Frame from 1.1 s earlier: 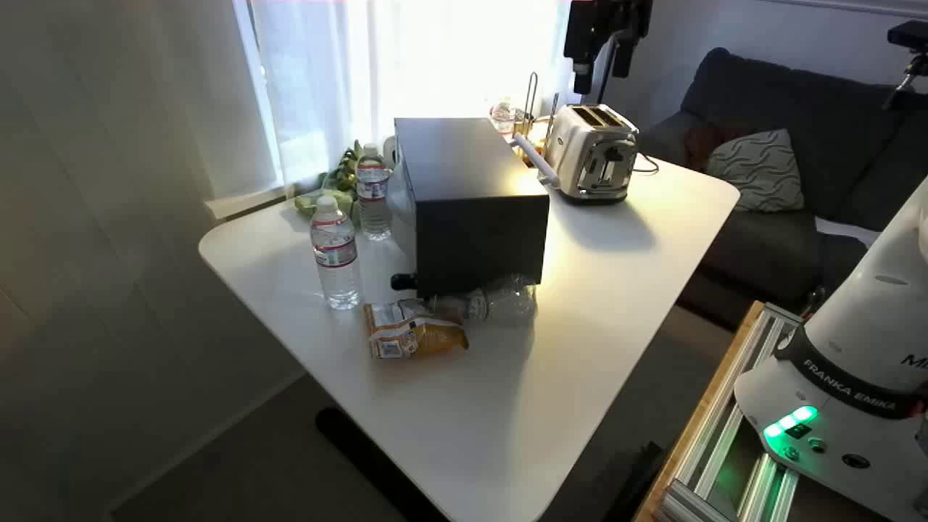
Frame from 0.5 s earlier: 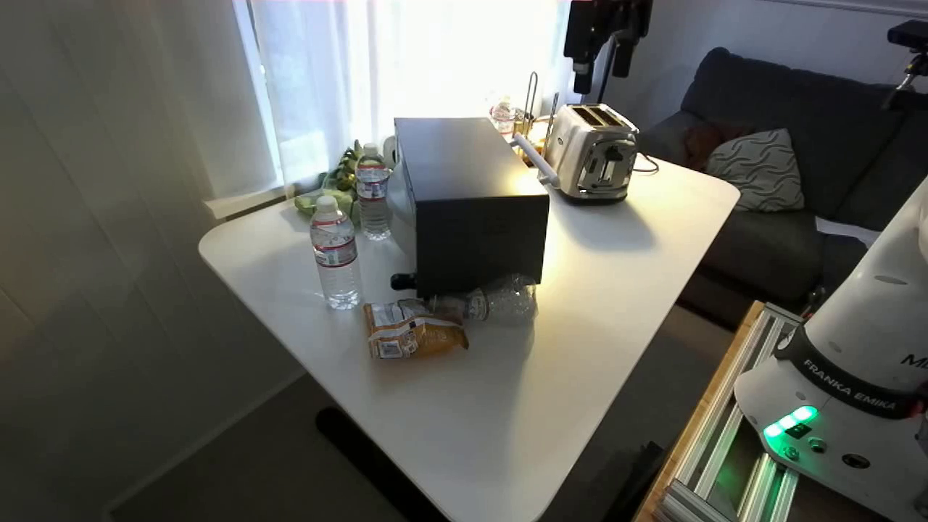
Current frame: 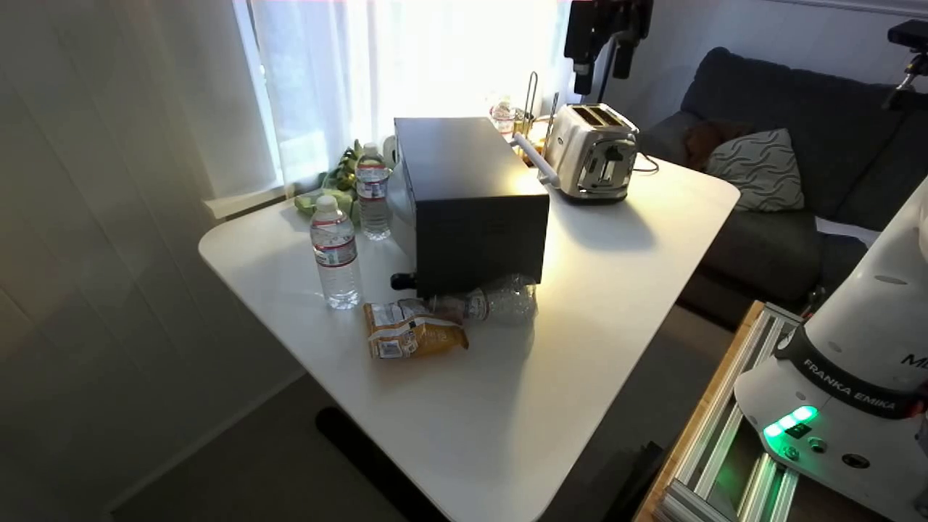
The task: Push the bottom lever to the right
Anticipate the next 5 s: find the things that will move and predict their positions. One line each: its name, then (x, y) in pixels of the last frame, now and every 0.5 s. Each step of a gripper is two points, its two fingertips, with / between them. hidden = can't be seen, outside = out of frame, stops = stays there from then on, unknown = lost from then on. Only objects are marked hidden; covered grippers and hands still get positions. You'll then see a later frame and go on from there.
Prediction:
gripper: (620, 77)/(585, 92) (642, 116)/(602, 123) (650, 155)/(610, 159) (650, 173)/(608, 179) (645, 183)/(605, 185) (644, 184)/(604, 186) (636, 182)/(598, 182) (631, 186)/(596, 186) (630, 185)/(596, 187) (624, 186)/(591, 188) (625, 190)/(591, 192)

